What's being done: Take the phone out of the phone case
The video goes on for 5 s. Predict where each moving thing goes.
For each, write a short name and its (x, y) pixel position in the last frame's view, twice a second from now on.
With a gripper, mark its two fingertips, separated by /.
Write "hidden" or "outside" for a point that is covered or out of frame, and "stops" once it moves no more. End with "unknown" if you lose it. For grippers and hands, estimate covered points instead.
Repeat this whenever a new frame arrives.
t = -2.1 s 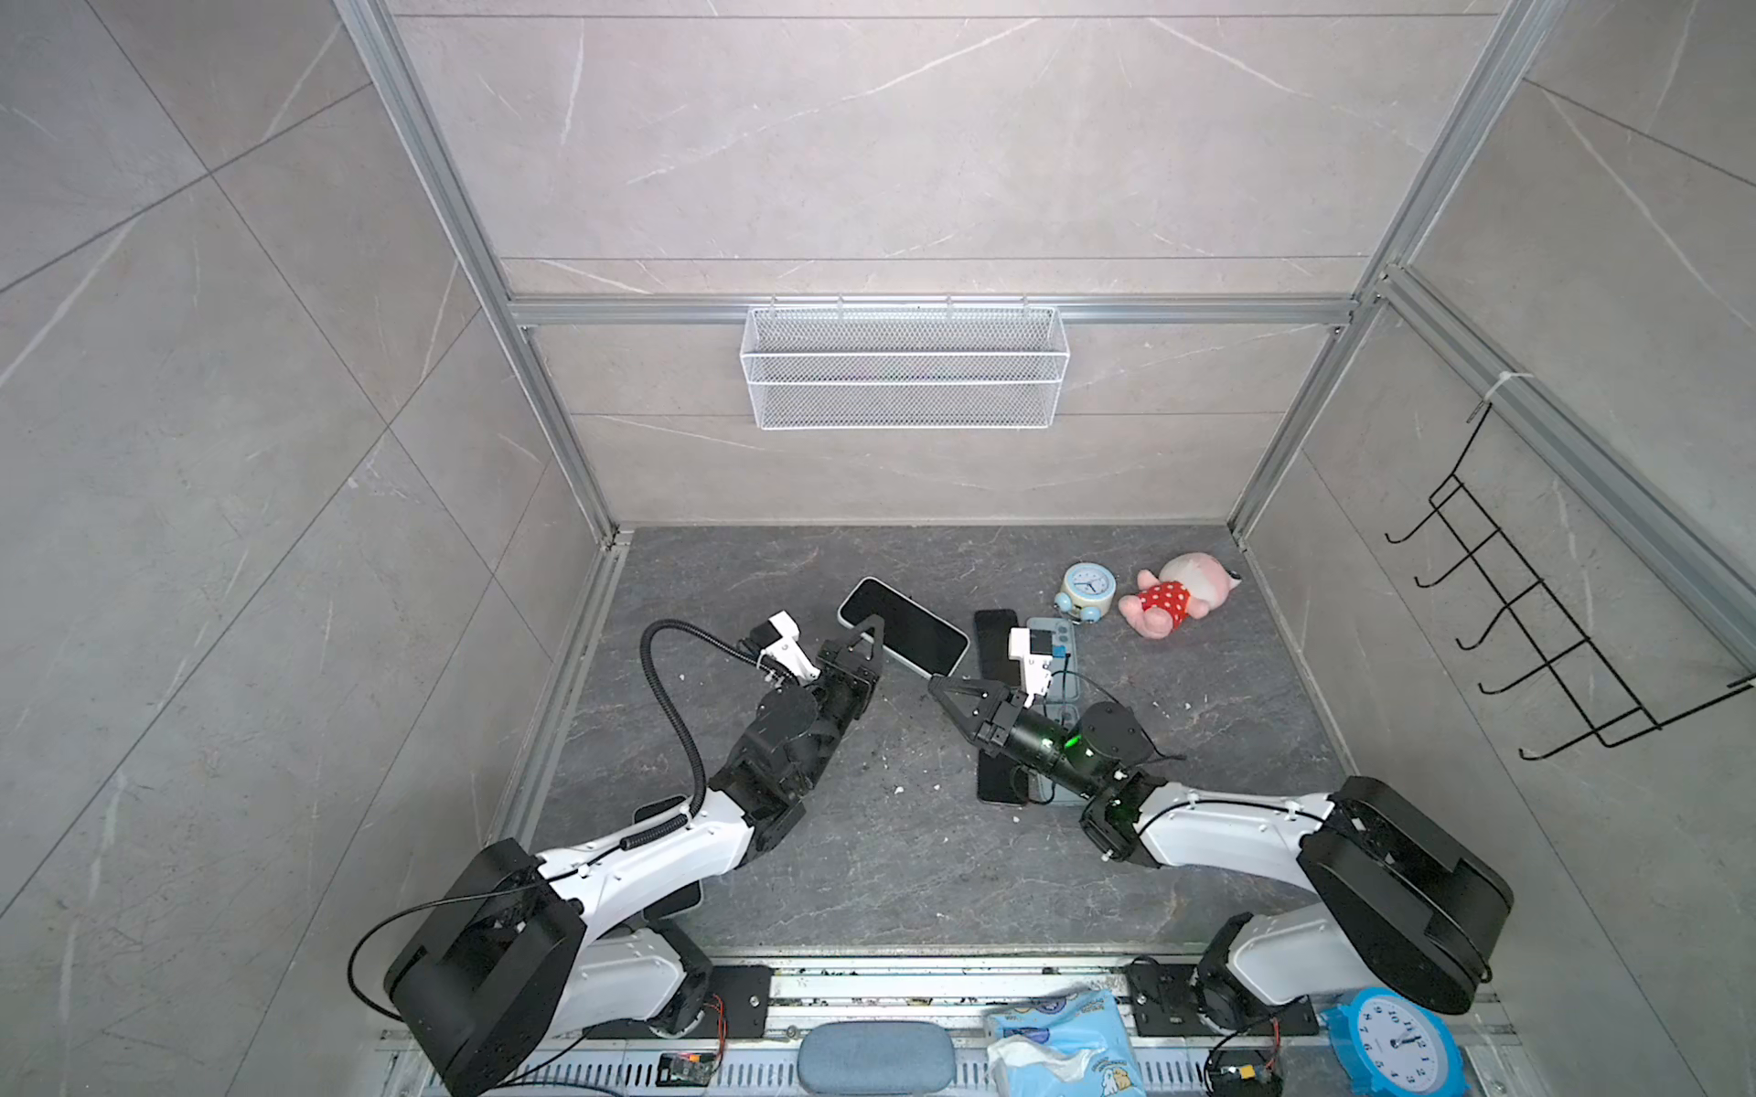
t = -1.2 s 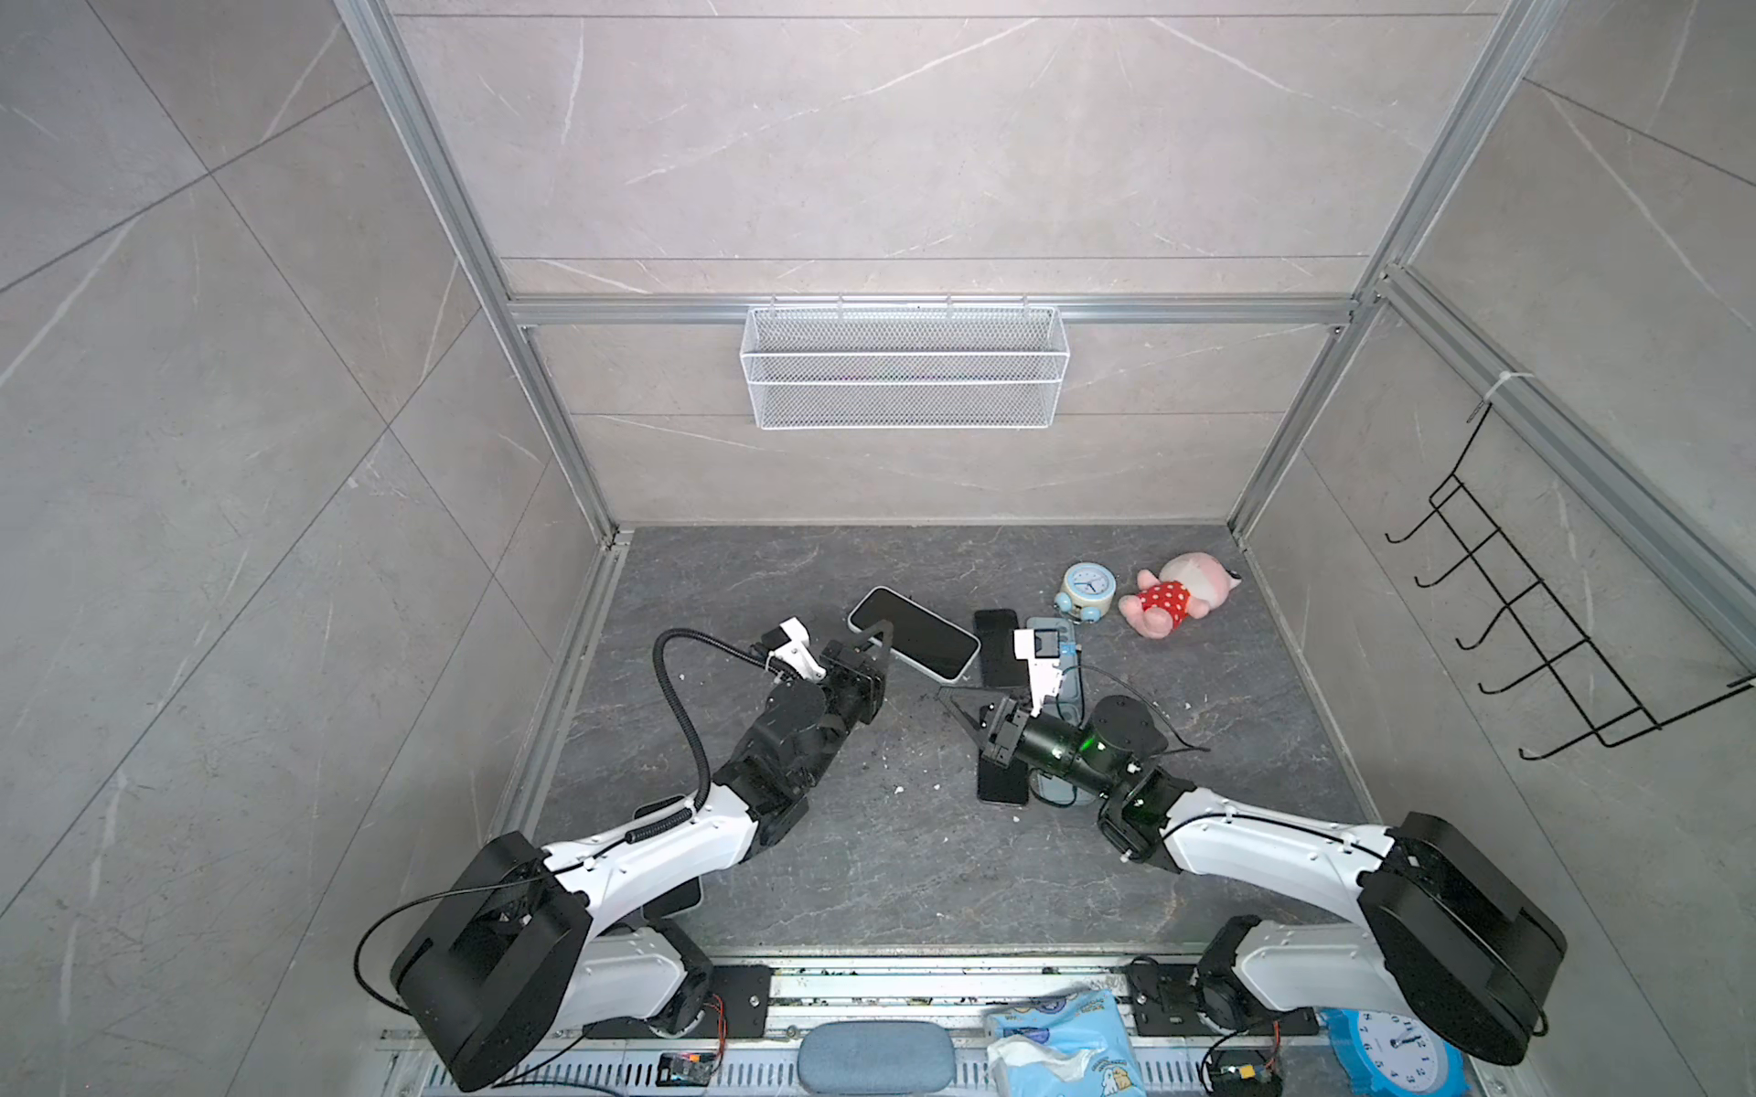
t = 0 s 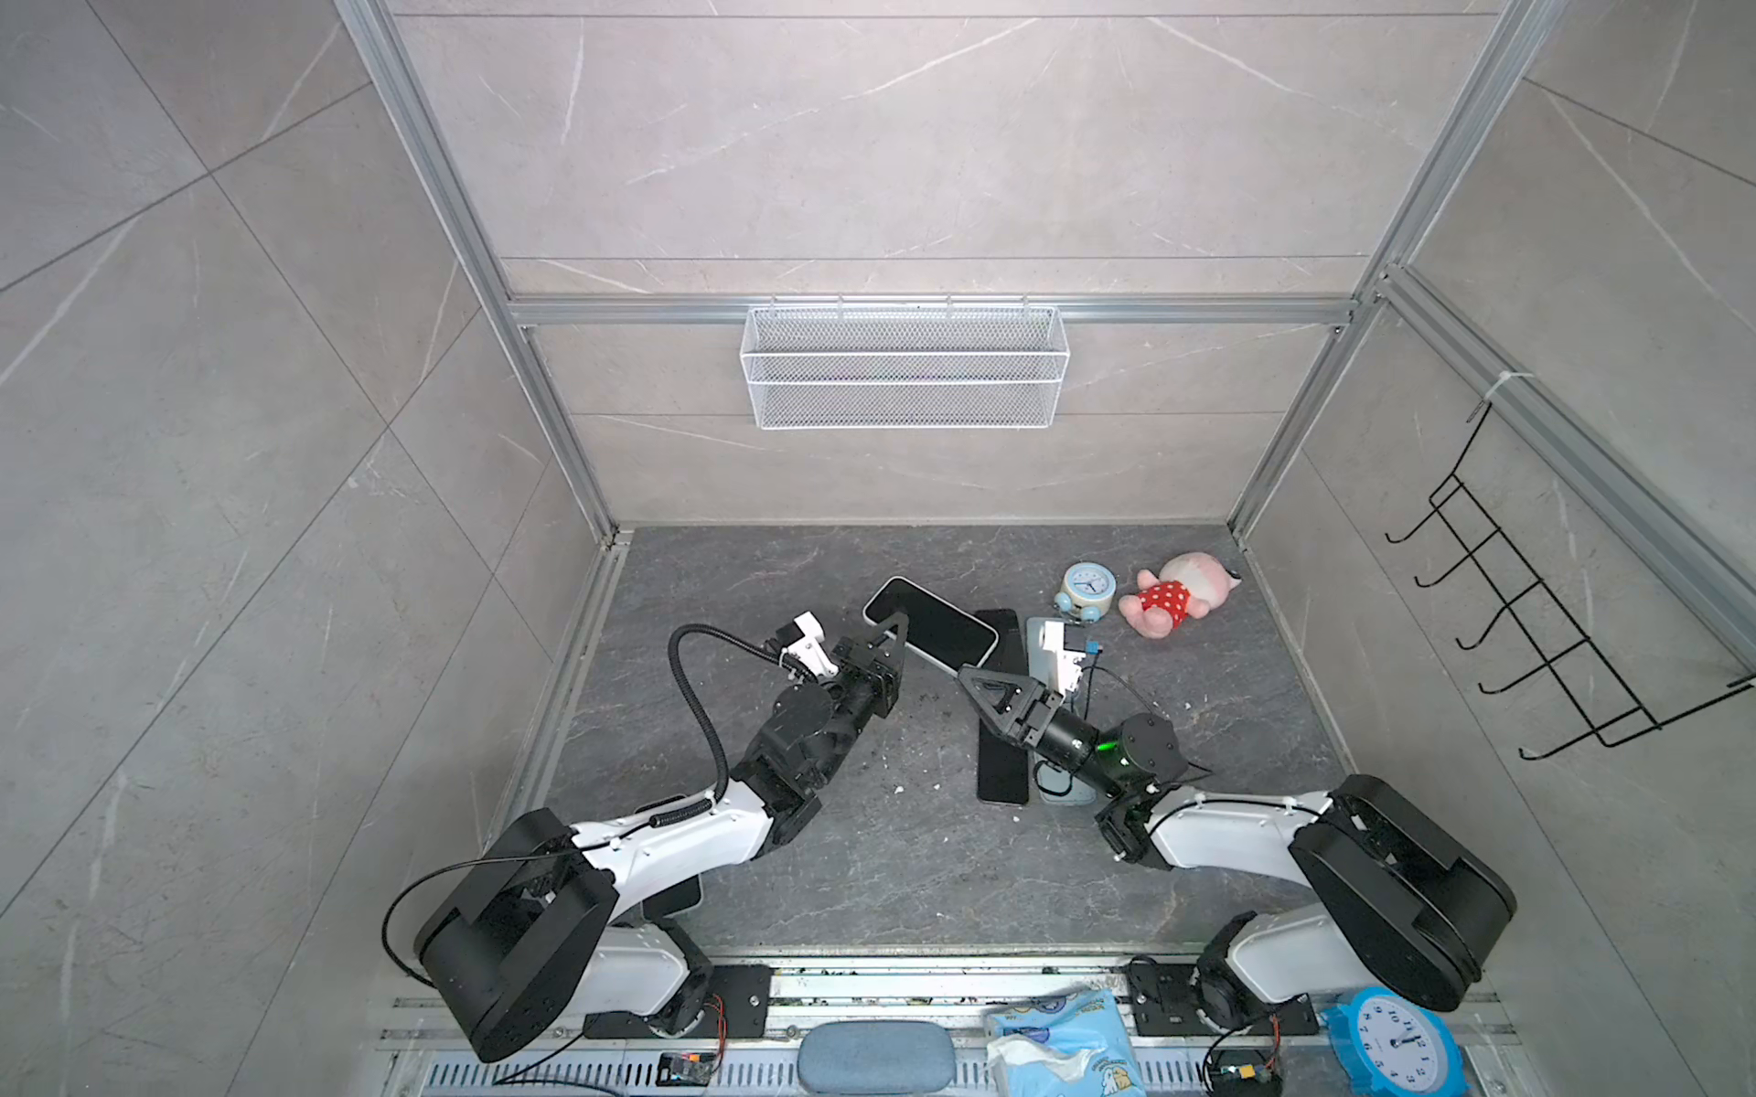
black smartphone: (930, 625) (935, 627) (944, 624) (950, 611) (948, 598) (960, 601) (966, 601) (966, 558) (978, 513) (993, 500) (998, 510)
light blue phone case: (930, 625) (935, 629) (944, 626) (950, 613) (948, 598) (960, 601) (966, 601) (966, 558) (978, 513) (993, 500) (998, 511)
left gripper: (903, 614)/(895, 631) (908, 618)/(900, 634) (915, 615)/(908, 633) (921, 601)/(916, 621) (920, 584)/(915, 603) (933, 581)/(930, 601) (938, 579)/(933, 598) (937, 541)/(933, 558) (946, 499)/(943, 515) (960, 484)/(957, 501) (967, 492)/(964, 510)
right gripper: (963, 669)/(960, 680) (965, 673)/(962, 682) (969, 671)/(965, 681) (997, 661)/(991, 672) (1050, 645)/(1042, 659) (1032, 617)/(1026, 634) (1032, 620)/(1026, 633) (1033, 565)/(1031, 580) (1049, 514)/(1046, 530) (1065, 504)/(1060, 521) (1069, 526)/(1062, 543)

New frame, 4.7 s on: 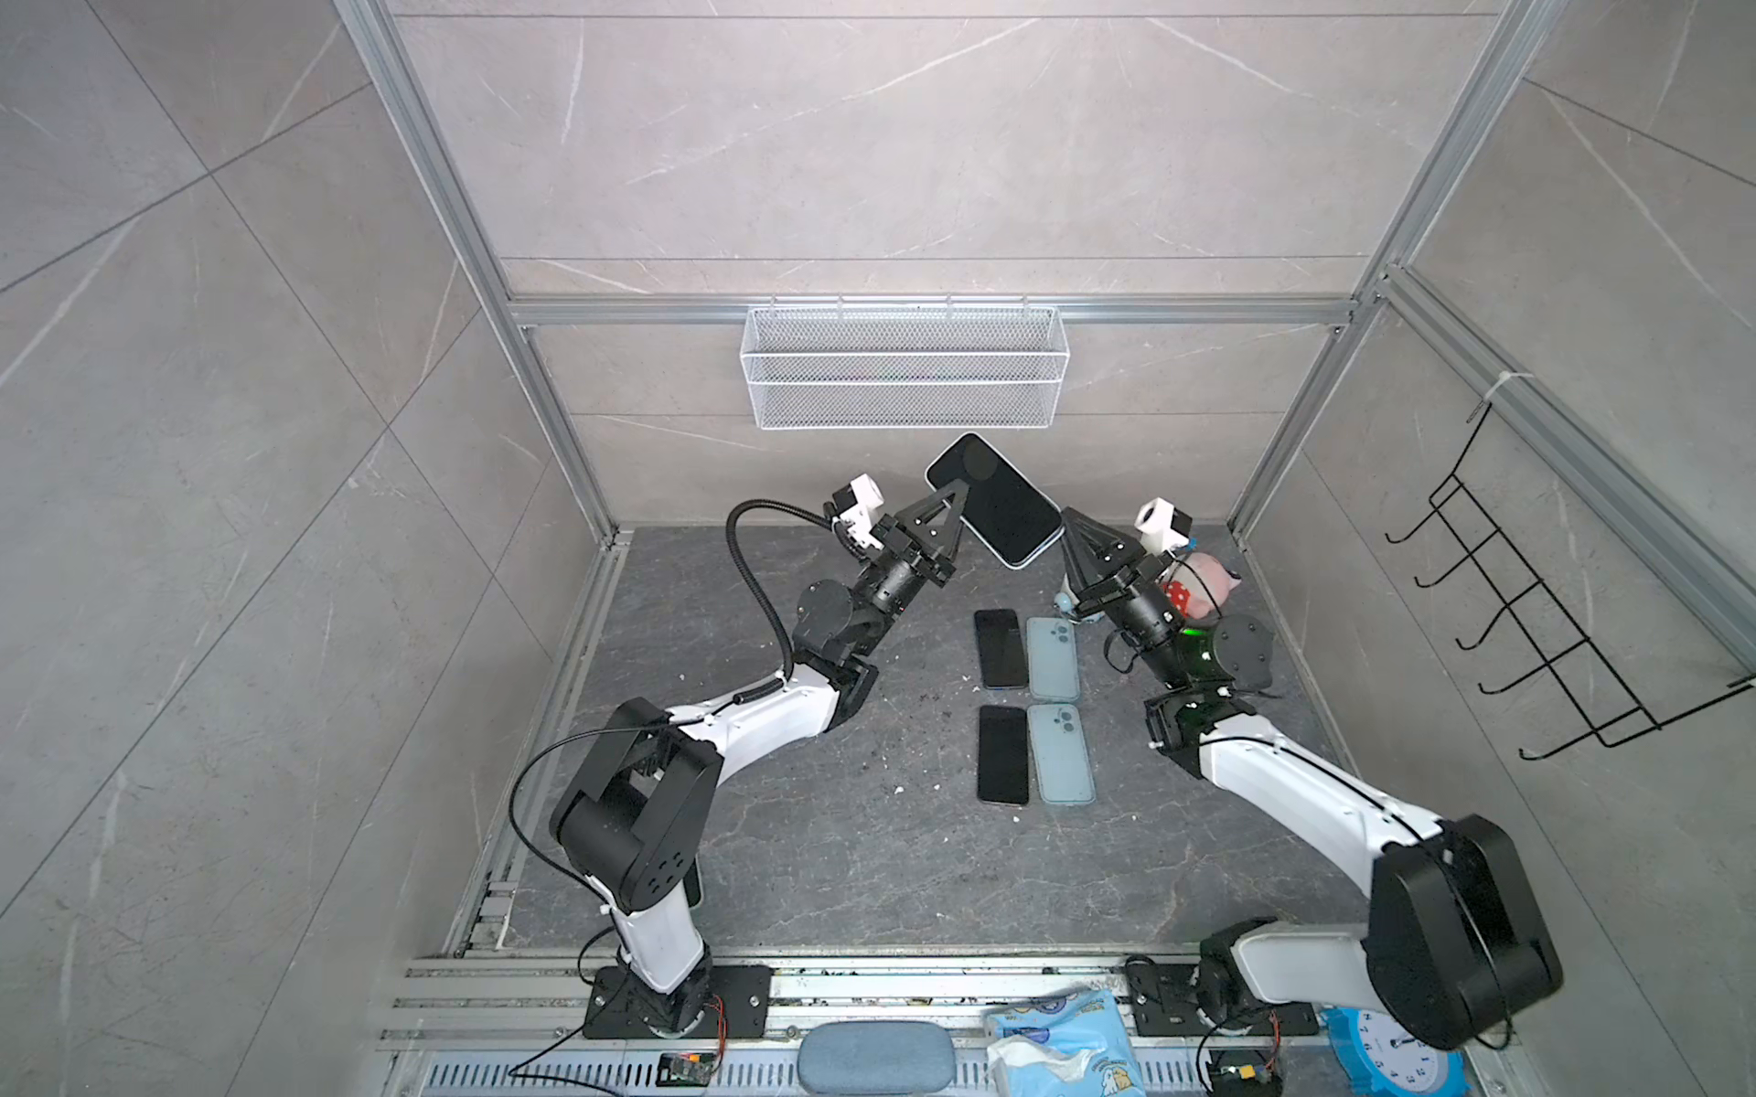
black smartphone: (996, 502) (1000, 516) (1012, 531) (998, 572) (985, 613) (974, 653) (958, 688) (947, 701) (951, 708) (956, 712) hidden
light blue phone case: (996, 502) (1000, 518) (1012, 532) (998, 572) (985, 614) (974, 655) (958, 691) (950, 704) stops
left gripper: (963, 485)/(960, 502) (969, 497)/(966, 516) (982, 512)/(977, 531) (970, 553)/(964, 572) (955, 598)/(949, 617) (941, 630)/(935, 653) (938, 632)/(928, 668) (981, 704)/(966, 732) (990, 714)/(969, 744) stops
right gripper: (1067, 507)/(1062, 524) (1069, 539)/(1062, 555) (1047, 582)/(1031, 594) (1049, 612)/(1032, 625) (1043, 640)/(1028, 654) (1030, 670)/(1017, 684) (1009, 699)/(999, 713) (996, 711)/(988, 725) stops

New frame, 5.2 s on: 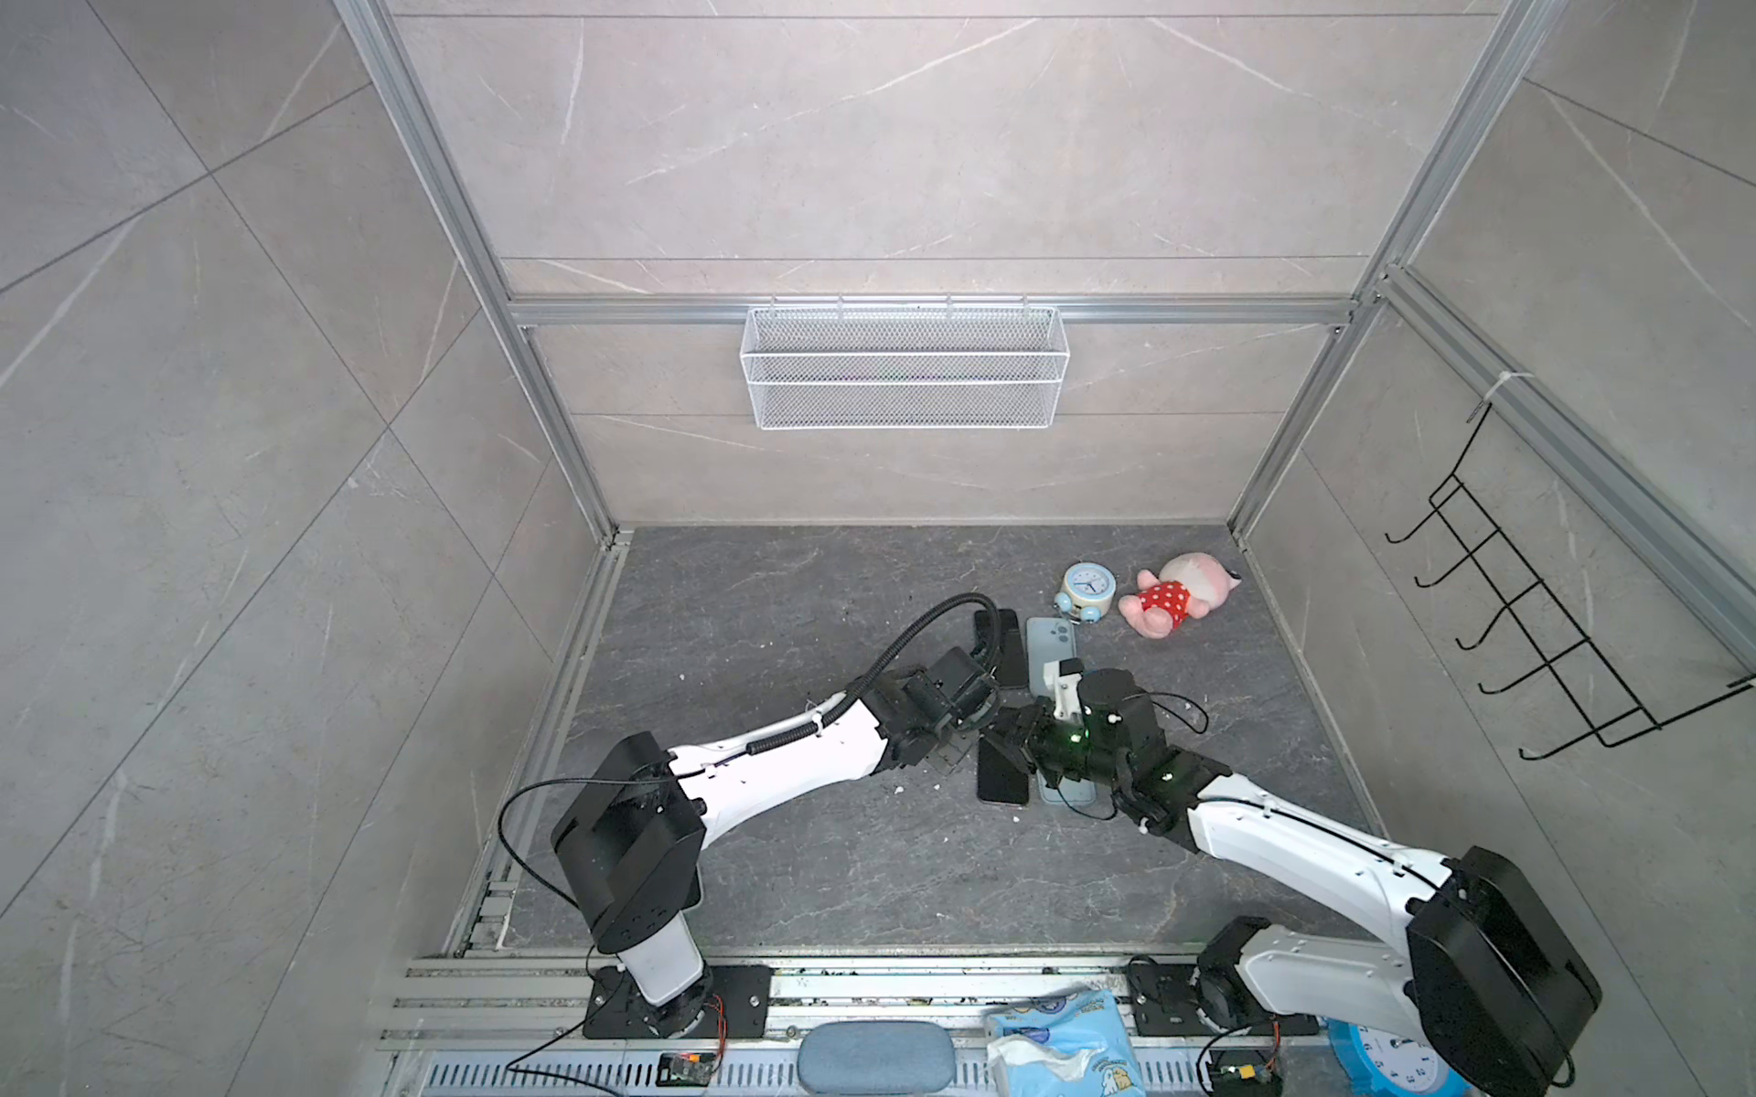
black smartphone: hidden hidden (886, 718) (885, 715) (882, 709) (881, 708) (881, 708) (881, 708) (878, 688) stops
light blue phone case: (955, 713) (944, 703) (935, 682) (933, 682) (935, 692) (933, 694) (933, 694) hidden hidden (938, 672) (941, 671)
left gripper: (991, 716)/(971, 743) (923, 704)/(911, 729) (890, 702)/(887, 726) (868, 696)/(876, 722) (847, 678)/(864, 712) (832, 685)/(834, 731) (845, 746)/(848, 776) (881, 746)/(878, 776) (903, 721)/(900, 754) (903, 715)/(896, 748) (890, 723)/(884, 757)
right gripper: (991, 719)/(982, 735) (978, 715)/(970, 728) (972, 710)/(964, 723) (961, 706)/(954, 720) (951, 698)/(950, 714) (924, 679)/(916, 713) (919, 708)/(925, 746) (905, 702)/(914, 738) (914, 697)/(919, 730) (916, 671)/(923, 706) (922, 663)/(926, 698)

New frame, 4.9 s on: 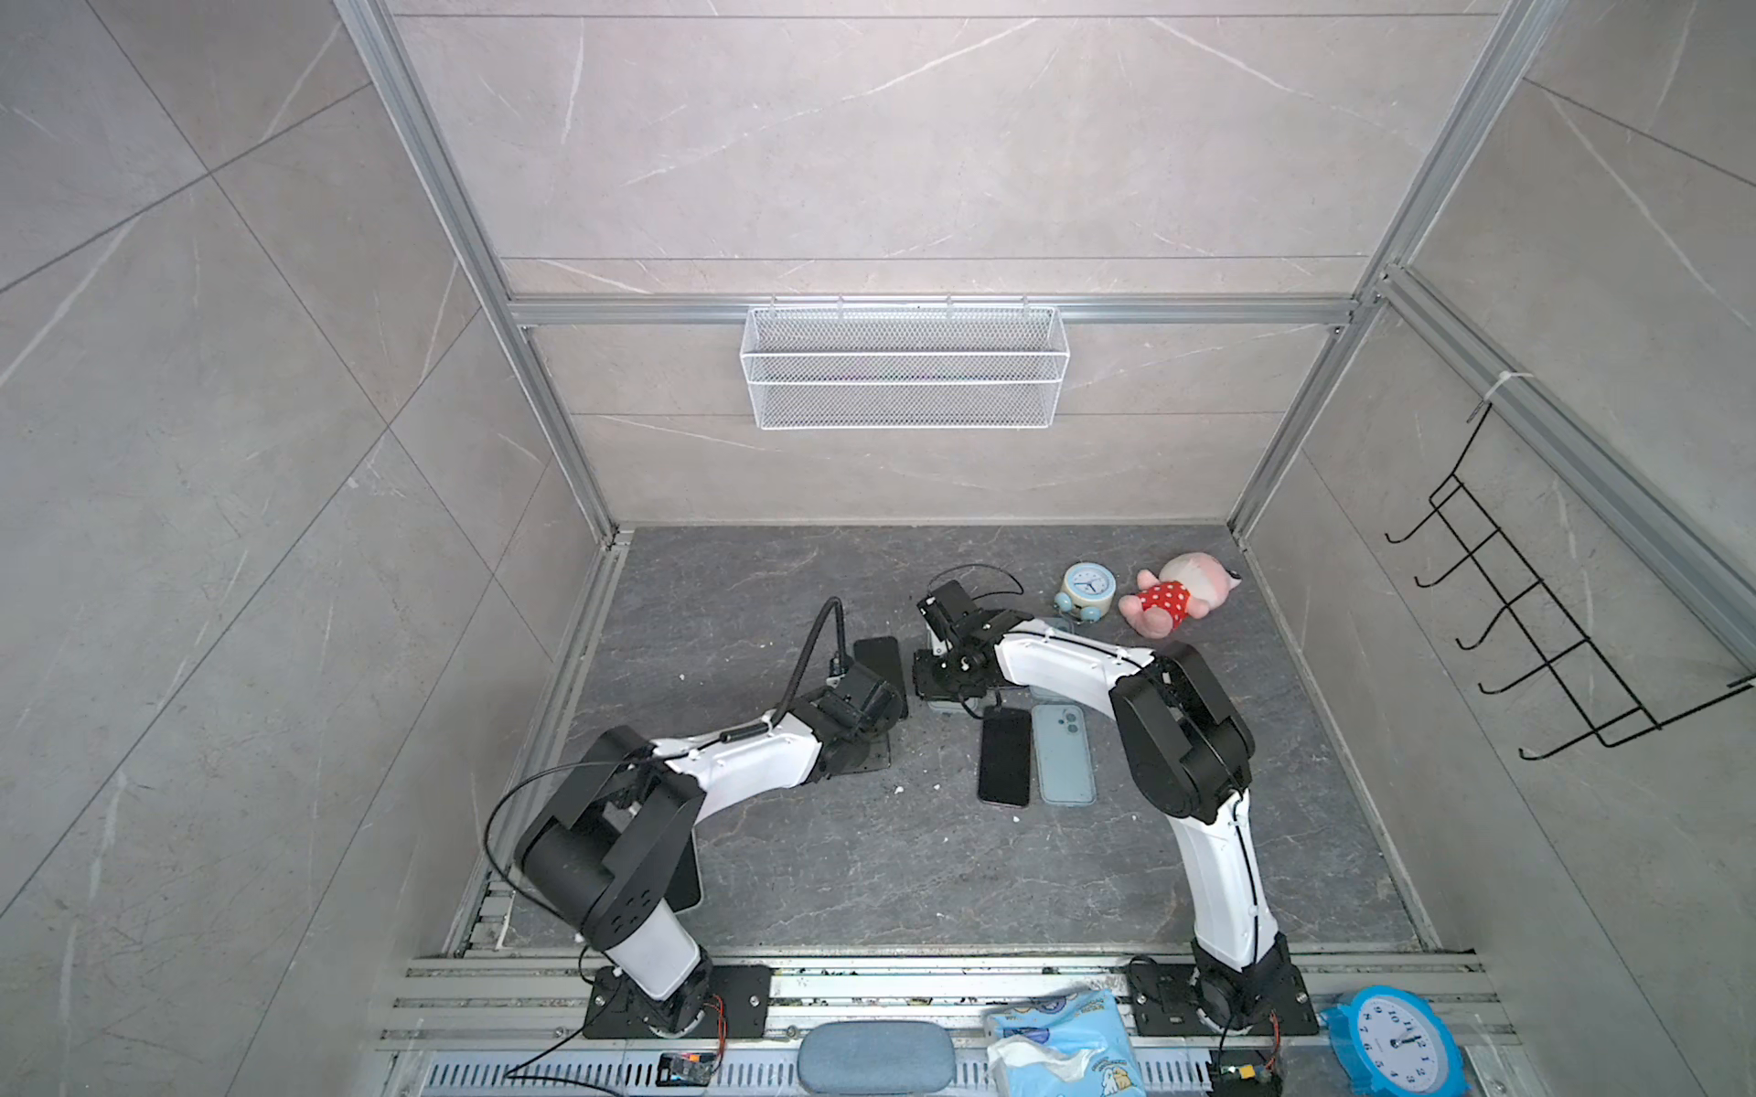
black smartphone in pale case: (667, 858) (667, 858) hidden hidden (667, 858) (667, 858) (667, 858) (667, 858) (667, 858) (669, 856) (746, 804)
left gripper: (892, 727)/(886, 762) (881, 708)/(873, 735) (895, 686)/(883, 713) (877, 682)/(866, 711) (818, 710)/(795, 741) (737, 794)/(696, 823) (716, 834)/(678, 855) (731, 798)/(698, 835) (710, 790)/(677, 821) (686, 834)/(648, 850) (755, 775)/(714, 822)
right gripper: (916, 661)/(922, 697) (944, 672)/(941, 705) (971, 688)/(969, 721) (978, 711)/(977, 745) (975, 735)/(979, 768) (953, 756)/(966, 782) (944, 762)/(957, 781) stops

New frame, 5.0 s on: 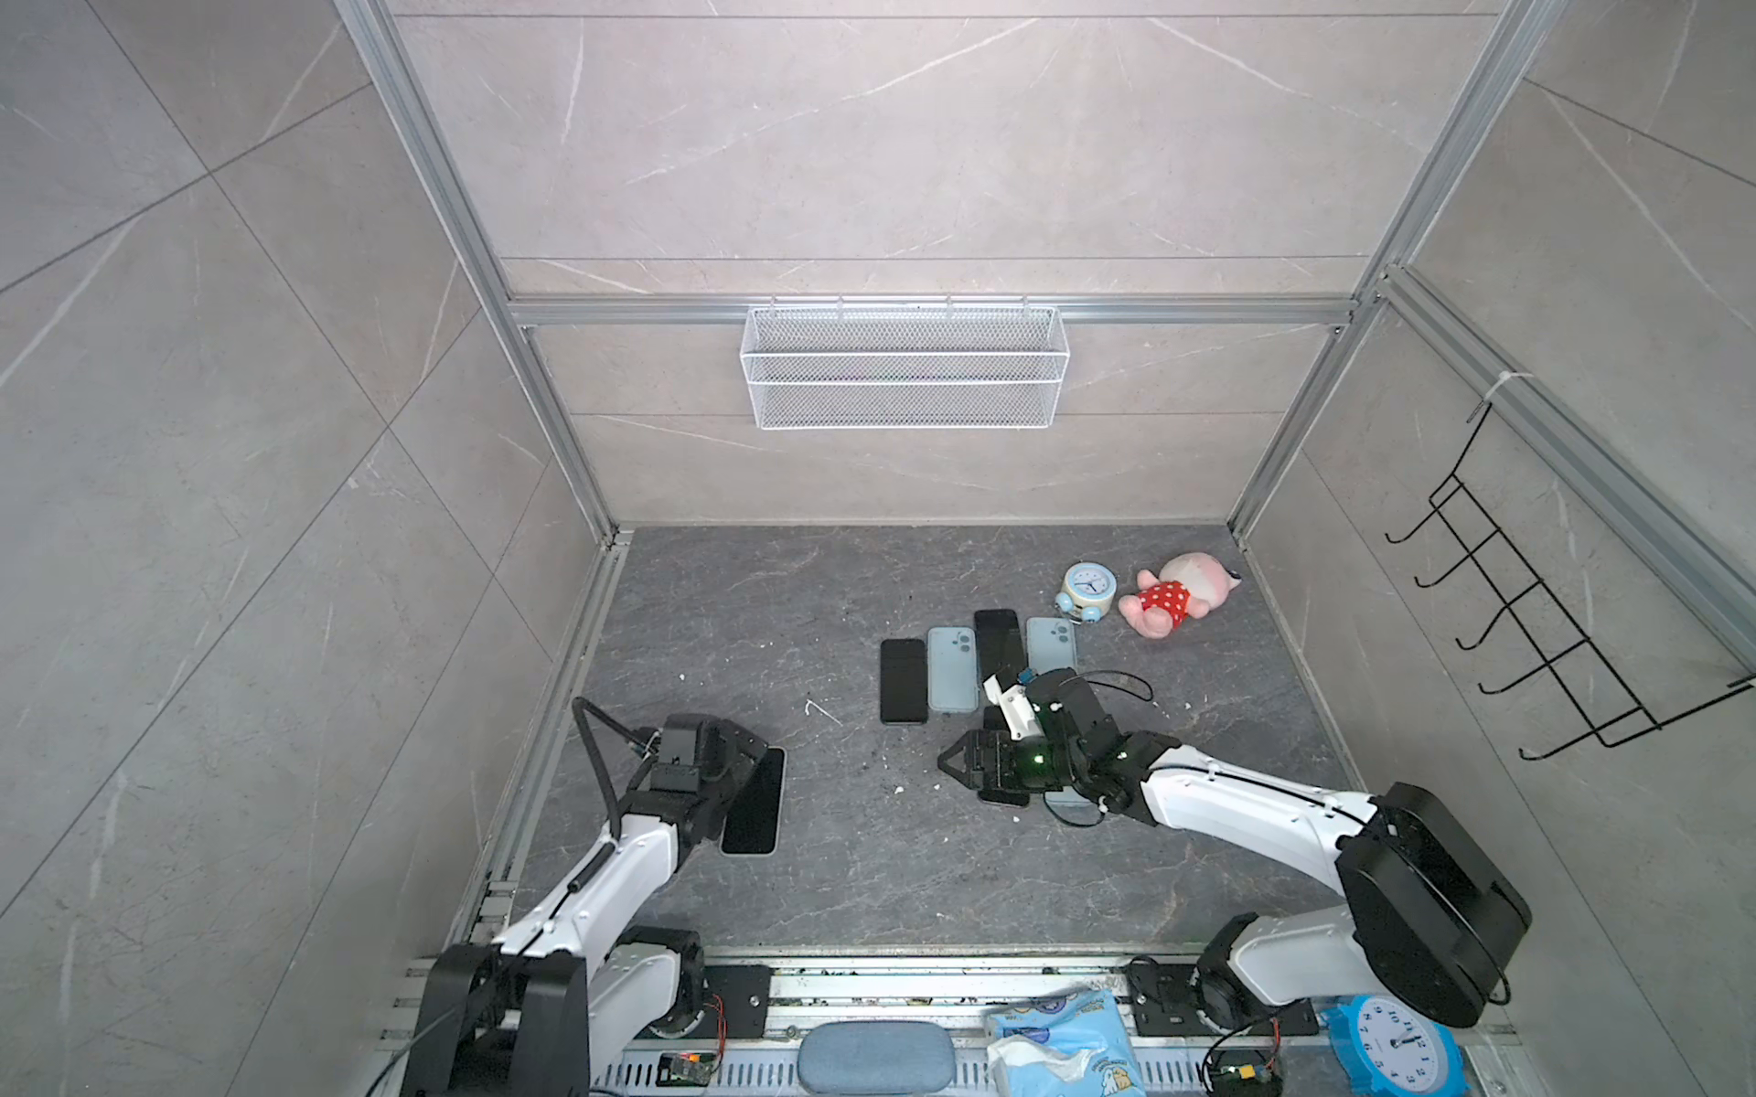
black smartphone in pale case: (752, 801) (760, 801) (758, 801) (757, 801) (757, 801) (757, 801) (759, 801) (781, 797) (835, 786) (857, 759) (875, 730)
left gripper: (760, 771)/(719, 820) (809, 776)/(719, 825) (817, 774)/(716, 809) (810, 778)/(726, 802) (805, 776)/(706, 815) (807, 774)/(706, 805) (804, 775)/(709, 802) (805, 770)/(736, 799) (823, 751)/(811, 779) (843, 727)/(836, 752) (862, 703)/(855, 725)
right gripper: (938, 760)/(949, 779) (936, 760)/(947, 779) (933, 760)/(944, 779) (897, 786)/(913, 807) (820, 856)/(837, 876) (792, 858)/(810, 877) (781, 853)/(800, 872) (792, 841)/(809, 859) (839, 813)/(848, 829) (860, 785)/(868, 802) (878, 758)/(884, 774)

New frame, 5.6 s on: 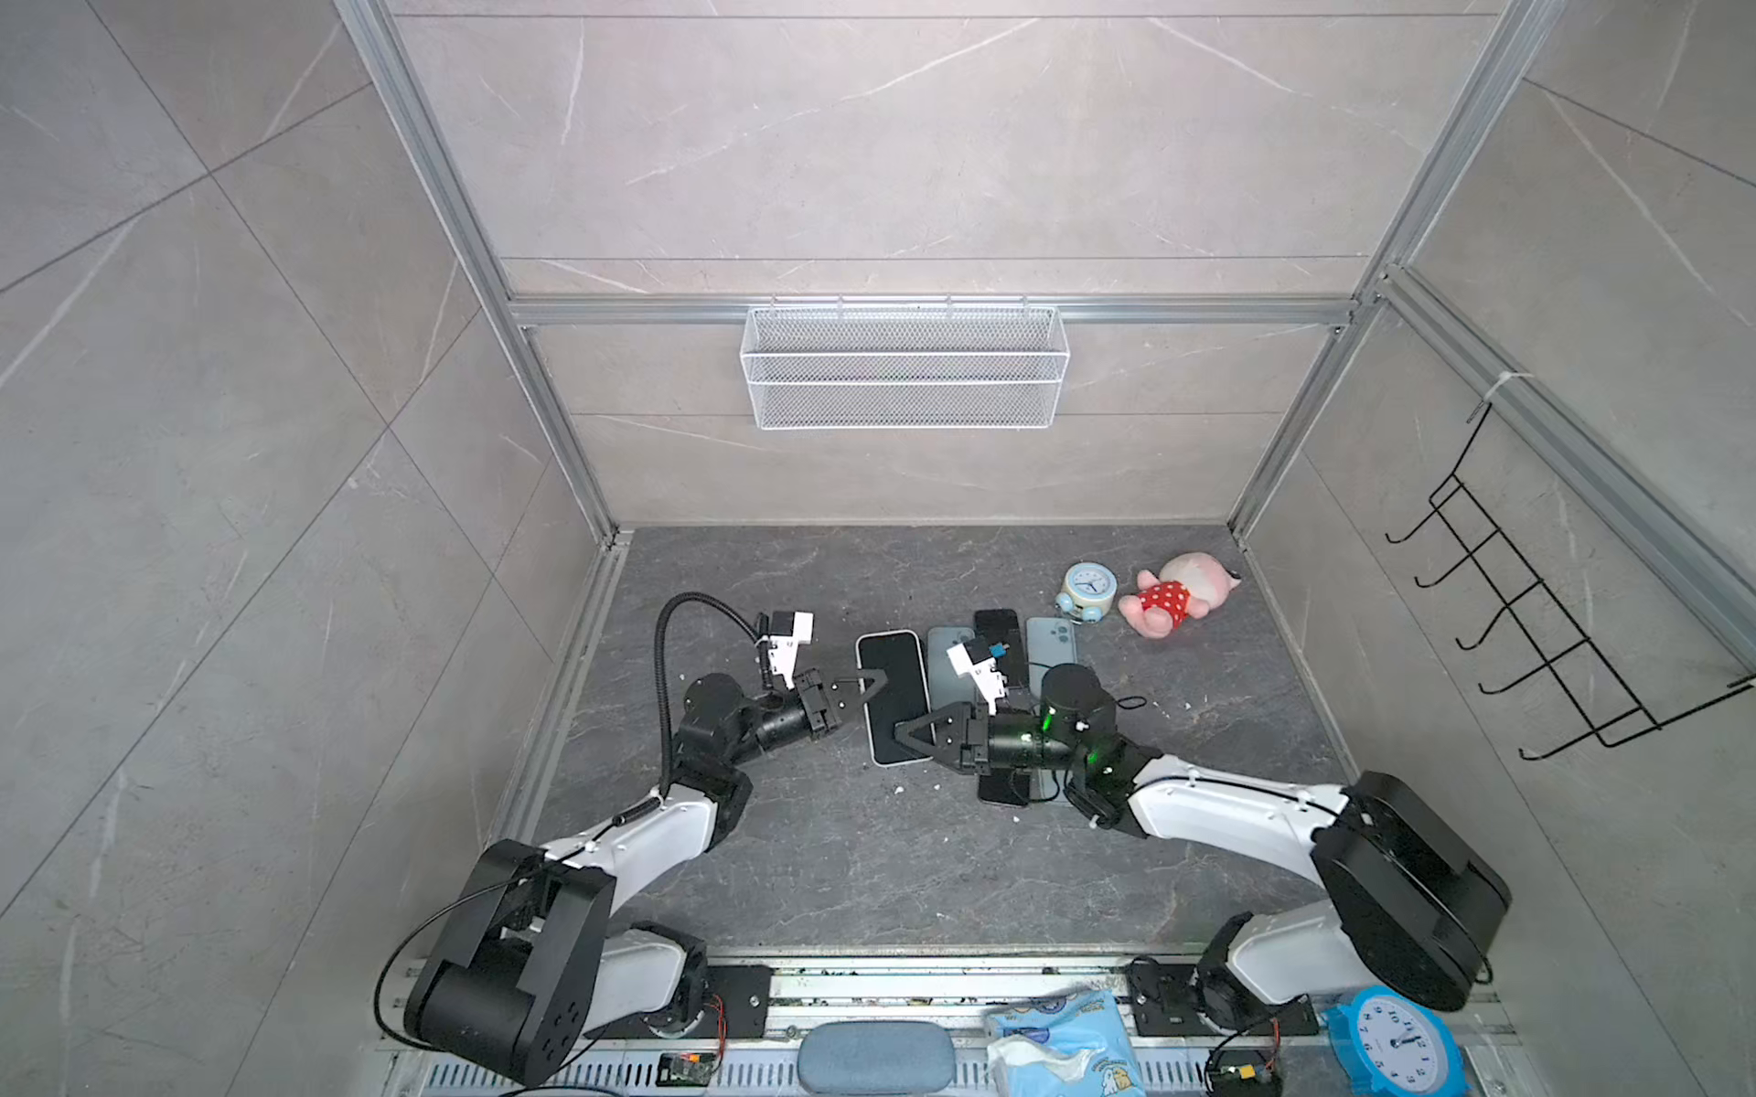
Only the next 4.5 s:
black smartphone in pale case: (895, 697) (893, 671) (892, 652) (900, 652) (905, 647) (918, 645) (928, 631) (934, 623) stops
left gripper: (883, 675)/(875, 694) (878, 658)/(868, 675) (875, 644)/(864, 660) (883, 646)/(873, 663) (885, 641)/(874, 658) (898, 637)/(887, 654) (904, 625)/(896, 644) (912, 612)/(904, 631) stops
right gripper: (897, 727)/(903, 743) (923, 706)/(927, 721) (935, 696)/(934, 709) (936, 693)/(933, 707) (940, 691)/(937, 702) (947, 691)/(945, 702) (965, 692)/(958, 706) (1014, 687)/(993, 701) (1010, 639)/(1004, 655) (1007, 630)/(1002, 646)

